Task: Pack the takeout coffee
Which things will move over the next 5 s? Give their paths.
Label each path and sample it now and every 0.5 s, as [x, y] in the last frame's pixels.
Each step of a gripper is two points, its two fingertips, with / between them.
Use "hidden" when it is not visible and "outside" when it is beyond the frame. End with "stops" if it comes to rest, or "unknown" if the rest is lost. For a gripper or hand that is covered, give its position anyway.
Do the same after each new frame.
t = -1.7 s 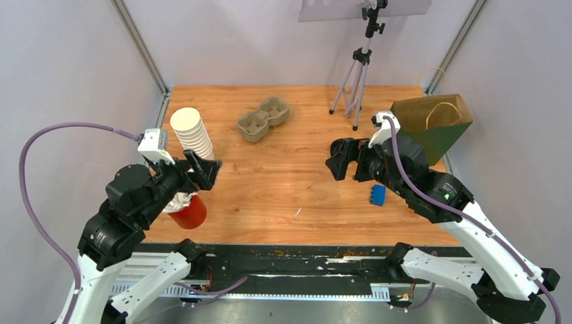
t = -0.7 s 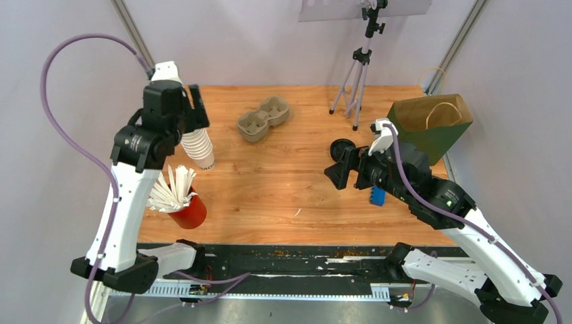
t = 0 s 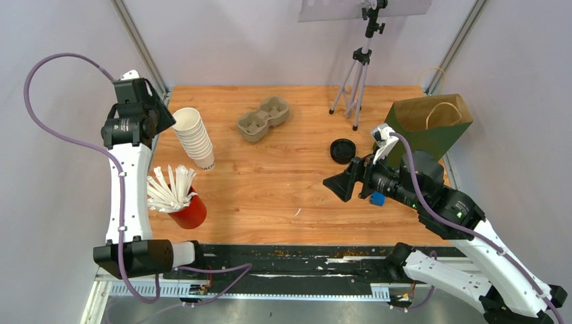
white paper cup: [189, 125] [189, 125] [189, 125] [189, 125] [190, 123] [187, 112] [188, 100] [244, 133] [265, 159] [271, 174] [276, 187]
robot's left gripper: [159, 124]/[169, 119] [164, 124]/[172, 120] [168, 123]/[173, 120] [169, 123]/[173, 120] [172, 122]/[172, 122] [172, 113]/[172, 113] [161, 91]/[161, 91] [225, 120]/[225, 120] [247, 167]/[247, 167] [261, 171]/[261, 171] [264, 177]/[265, 177]
robot's right gripper: [323, 180]/[342, 171] [321, 182]/[340, 173] [321, 183]/[339, 174] [321, 183]/[340, 173] [320, 184]/[339, 174] [317, 183]/[337, 173] [319, 179]/[340, 169] [323, 171]/[348, 164] [328, 162]/[356, 158] [326, 170]/[353, 165] [324, 174]/[351, 169]

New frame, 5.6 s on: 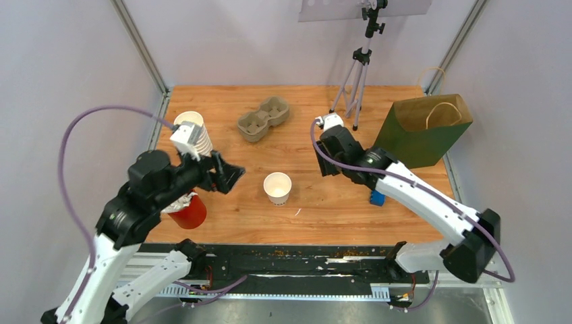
robot's left gripper: [222, 160]/[246, 167] [203, 192]/[227, 198] [204, 191]/[228, 198] [210, 180]/[233, 187] [219, 176]/[242, 183] stops
robot's right gripper: [324, 164]/[336, 159] [330, 155]/[336, 152] [332, 149]/[339, 146] [327, 146]/[333, 143] [331, 149]/[334, 147] stops

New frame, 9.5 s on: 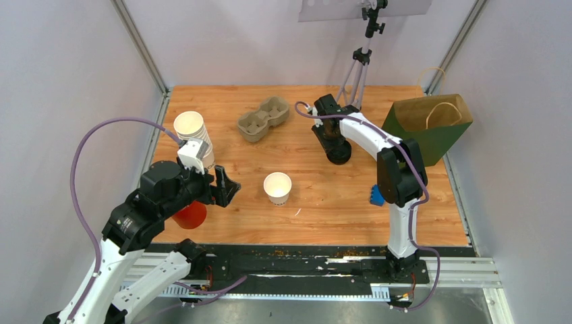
black cup lid: [338, 150] [338, 150] [339, 150] [339, 149] [339, 149] [337, 149] [338, 150] [338, 150] [338, 150] [328, 145] [312, 142]
robot's left gripper: [216, 177]/[240, 184] [216, 177]/[240, 184] [216, 177]/[240, 184] [216, 177]/[240, 184] [216, 177]/[240, 184] [216, 176]/[240, 183] [216, 176]/[240, 183] [216, 176]/[240, 183] [217, 176]/[241, 183] [218, 172]/[242, 180] [243, 152]/[262, 170]
robot's right gripper: [328, 151]/[332, 149] [327, 152]/[332, 149] [328, 153]/[331, 151] [329, 152]/[330, 151] [330, 150]/[330, 150] [329, 147]/[329, 147] [330, 149]/[330, 149] [329, 149]/[330, 149] [329, 147]/[330, 147] [327, 140]/[328, 140] [308, 135]/[308, 135]

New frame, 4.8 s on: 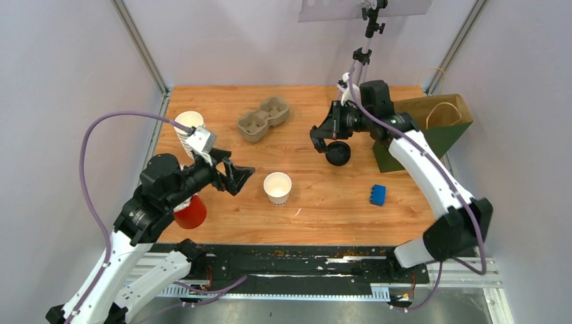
black cup lid: [317, 140] [302, 148] [289, 156] [288, 155] [288, 155] [288, 155] [281, 159] [273, 164] [271, 169] [273, 174] [275, 180]
robot's left gripper: [233, 153]/[254, 168] [252, 139]/[269, 165] [272, 141]/[283, 172] [280, 140]/[291, 170] [280, 142]/[290, 173] [282, 141]/[291, 170] [280, 145]/[288, 171] [261, 146]/[276, 165] [259, 159]/[277, 171] [265, 170]/[283, 182] [266, 172]/[284, 185]
robot's right gripper: [314, 135]/[314, 135] [295, 144]/[295, 144] [292, 148]/[292, 148] [291, 147]/[291, 148] [291, 148]/[291, 148] [291, 148]/[291, 148] [292, 148]/[294, 151] [309, 155]/[326, 158] [326, 167]/[347, 165] [330, 170]/[352, 167] [331, 171]/[353, 167]

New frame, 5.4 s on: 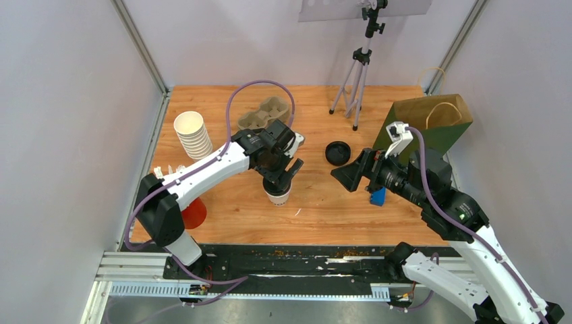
robot's left gripper: [267, 175]/[285, 187] [266, 176]/[285, 190] [267, 162]/[288, 175] [249, 160]/[270, 165] [253, 169]/[269, 172] [259, 176]/[272, 179] [260, 179]/[273, 182] [263, 180]/[271, 182] [268, 181]/[274, 183] stops
robot's right gripper: [332, 171]/[354, 167] [332, 171]/[354, 167] [326, 172]/[346, 169] [286, 177]/[305, 176] [278, 183]/[295, 181] [280, 183]/[293, 182] [283, 185]/[293, 184] [285, 184]/[294, 183] [284, 179]/[289, 178] [286, 181]/[290, 180] [290, 178]/[295, 176]

